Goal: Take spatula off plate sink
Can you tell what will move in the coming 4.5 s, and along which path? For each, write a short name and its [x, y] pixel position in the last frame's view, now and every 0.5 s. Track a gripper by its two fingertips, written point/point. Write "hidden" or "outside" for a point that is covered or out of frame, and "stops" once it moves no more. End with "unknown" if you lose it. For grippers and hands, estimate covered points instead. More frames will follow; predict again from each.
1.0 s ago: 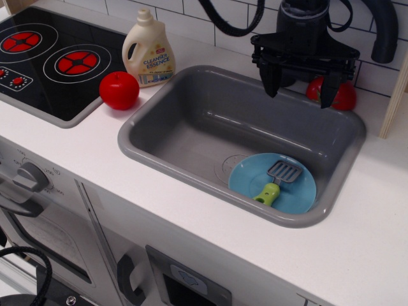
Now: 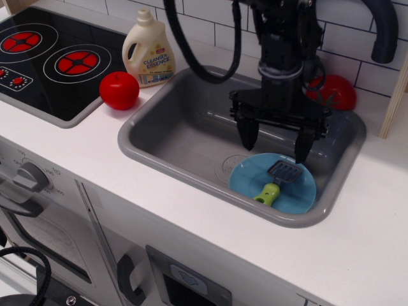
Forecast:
spatula with green handle: [276, 183] [276, 183] [276, 183] [274, 183] [272, 183] [270, 181] [264, 162] [241, 134] [217, 135] [204, 147]
black robot gripper: [249, 150]/[299, 163] [244, 169]/[292, 186] [241, 179]/[288, 197] [244, 185]/[283, 201] [250, 189]/[278, 201] [256, 190]/[275, 198] [251, 169]/[271, 176] [228, 141]/[247, 146] [203, 142]/[222, 147] [188, 156]/[208, 162]

